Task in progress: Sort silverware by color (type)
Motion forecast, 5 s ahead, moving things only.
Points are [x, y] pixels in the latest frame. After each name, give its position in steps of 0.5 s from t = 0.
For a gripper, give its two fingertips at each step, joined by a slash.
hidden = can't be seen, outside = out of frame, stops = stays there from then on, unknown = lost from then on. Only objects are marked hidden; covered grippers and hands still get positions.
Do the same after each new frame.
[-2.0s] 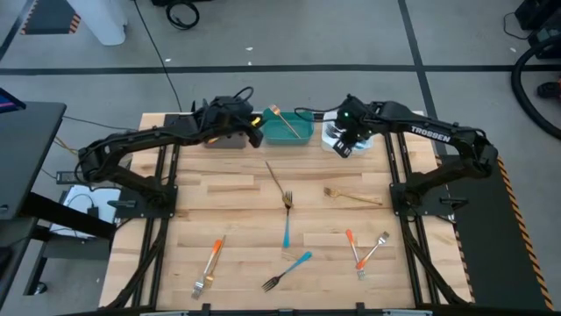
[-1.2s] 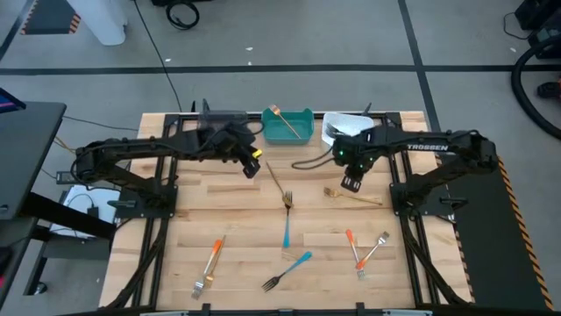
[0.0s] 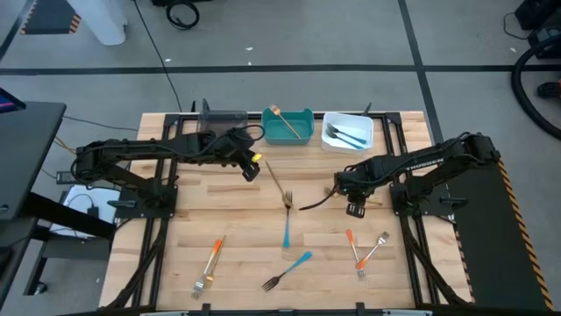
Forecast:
gold fork: [352, 197] [352, 197] [352, 197] [352, 197] [352, 197] [341, 184] [329, 167] [316, 151] [306, 133] stops
robot's left gripper: [255, 154]/[258, 157] [255, 155]/[257, 159] [255, 155]/[257, 159] [255, 155]/[257, 159] [255, 155]/[257, 159] [255, 155]/[257, 159] [254, 155]/[257, 158] [265, 147]/[270, 151] [278, 129]/[282, 130] [289, 122]/[292, 124] [290, 114]/[291, 114]
robot's right gripper: [352, 201]/[353, 196] [350, 203]/[351, 198] [347, 200]/[348, 194] [348, 199]/[349, 194] [349, 198]/[349, 197] [338, 196]/[339, 195] [323, 181]/[323, 180] [312, 155]/[313, 154] [299, 131]/[300, 130] [293, 132]/[294, 132] [294, 129]/[294, 128]

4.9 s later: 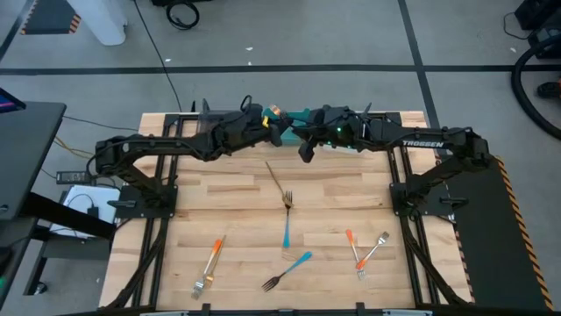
gold fork: [302, 131] [304, 133] [307, 136] [307, 137] [302, 135] [300, 135] [298, 135] [292, 136] [286, 137] stops
robot's left gripper: [291, 116]/[291, 116] [278, 94]/[278, 94] [280, 106]/[280, 106] [288, 111]/[289, 110] [288, 112]/[289, 110] [286, 121]/[288, 119] [281, 116]/[284, 117] [274, 112]/[277, 113] [270, 119]/[273, 121] [257, 144]/[259, 147] [255, 153]/[258, 157]
robot's right gripper: [293, 131]/[294, 130] [302, 111]/[306, 107] [308, 102]/[312, 99] [308, 104]/[312, 100] [311, 114]/[315, 111] [310, 115]/[314, 111] [308, 112]/[312, 109] [306, 113]/[310, 110] [320, 142]/[323, 138] [352, 192]/[355, 189] [361, 224]/[365, 221]

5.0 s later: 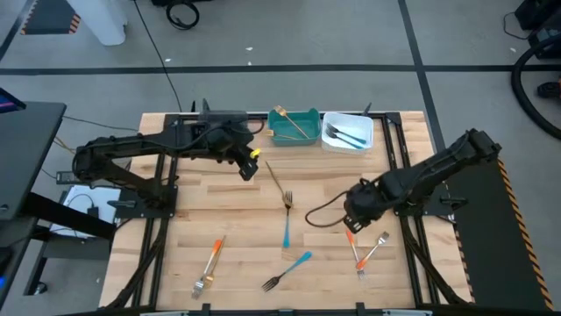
orange-handled fork: [373, 251] [373, 251] hidden hidden [367, 251] [353, 232] [342, 190] [334, 163] [321, 144] [316, 125] [319, 112]
orange-handled fork: [355, 255] [355, 255] [355, 255] [353, 246] [352, 240] stops
robot's left gripper: [255, 153]/[258, 157] [258, 166]/[260, 170] [258, 169]/[260, 173] [259, 167]/[261, 171] [260, 166]/[262, 170] [259, 154]/[261, 158] [256, 133]/[259, 136] [254, 117]/[257, 120] [249, 110]/[253, 113] [262, 97]/[267, 101] [276, 99]/[282, 102]
robot's right gripper: [361, 224]/[365, 221] [370, 245]/[373, 241] [375, 256]/[373, 251] [375, 254]/[374, 249] [379, 259]/[379, 259] [349, 227]/[349, 226] [340, 188]/[340, 188] [333, 163]/[333, 163] [318, 147]/[318, 147] [311, 121]/[311, 121] [318, 106]/[318, 106]

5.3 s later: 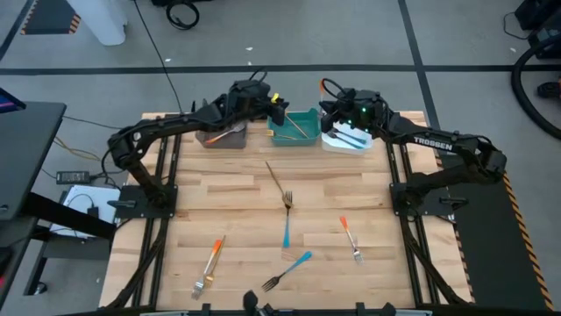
orange-handled fork: [321, 104] [314, 98] [299, 95] [295, 100] [292, 105] [290, 107] [288, 109] [288, 108] [280, 109] [240, 111] [224, 124]
robot's left gripper: [283, 100]/[288, 103] [283, 92]/[287, 94] [285, 93]/[288, 96] [290, 100]/[293, 103] [290, 100]/[293, 104] [290, 100]/[293, 104] [292, 99]/[295, 103] [294, 102]/[294, 102] [293, 100]/[293, 100] [253, 106]/[253, 106] [227, 114]/[228, 116]
robot's right gripper: [320, 103]/[320, 103] [311, 98]/[311, 97] [297, 96]/[297, 96] [293, 102]/[293, 102] [290, 108]/[290, 108] [289, 112]/[289, 112] [287, 115]/[287, 115] [287, 115]/[287, 115] [287, 113]/[289, 112] [296, 103]/[299, 101] [300, 98]/[303, 96]

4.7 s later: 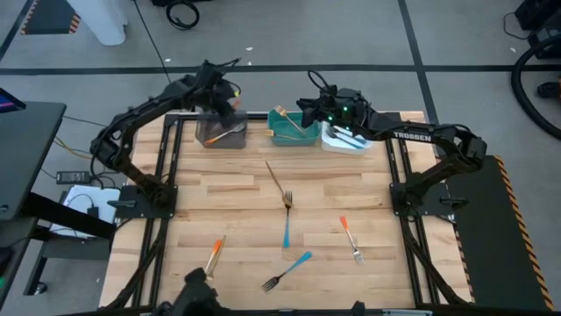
orange-handled fork: [224, 112] [224, 130] [224, 132] [224, 132] hidden [224, 132] [224, 132] [224, 132] [224, 132] hidden [224, 132]
gold fork: [279, 184] [279, 184] [279, 184] [279, 184] [279, 184] [279, 184] [279, 184] [279, 184] [279, 178] [288, 133] [292, 118]
robot's left gripper: [236, 111]/[236, 112] [226, 114]/[228, 117] [233, 113]/[236, 116] [234, 138]/[236, 141] [241, 161]/[243, 164] [262, 176]/[263, 180] [258, 169]/[259, 172] [257, 168]/[258, 172] [256, 168]/[257, 172] [258, 157]/[259, 161] [256, 130]/[258, 133]
robot's right gripper: [297, 102]/[300, 100] [301, 96]/[304, 95] [299, 98]/[302, 97] [300, 143]/[303, 141] [320, 185]/[324, 184] [287, 190]/[289, 186] [284, 201]/[286, 197] [286, 205]/[288, 202] [289, 203]/[289, 203] [298, 151]/[298, 151] [306, 129]/[306, 128]

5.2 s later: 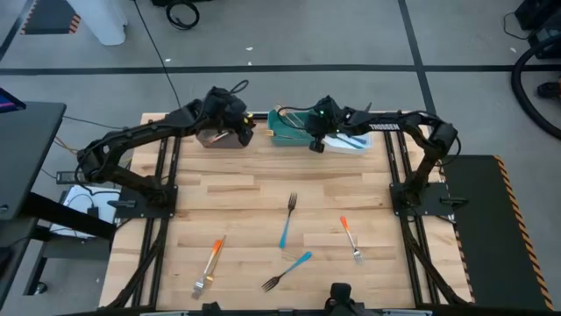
orange-handled fork: [207, 269] [207, 269] [207, 269] [207, 269] [207, 269] [207, 269] [206, 267] [210, 212] [216, 165] [221, 119] [224, 131]
robot's left gripper: [253, 122]/[256, 125] [247, 136]/[250, 139] [227, 181]/[230, 184] [215, 216]/[219, 218] [204, 251]/[209, 253] [205, 261]/[210, 264] [207, 259]/[208, 259] [213, 214]/[214, 214] [222, 141]/[223, 141] [223, 114]/[224, 115] [218, 119]/[222, 122]
robot's right gripper: [307, 131]/[307, 130] [316, 122]/[317, 117] [321, 131]/[324, 127] [324, 157]/[327, 153] [321, 174]/[324, 170] [322, 187]/[324, 183] [322, 192]/[324, 188] [322, 180]/[324, 177] [323, 159]/[327, 156] [328, 145]/[331, 142] [327, 146]/[331, 143]

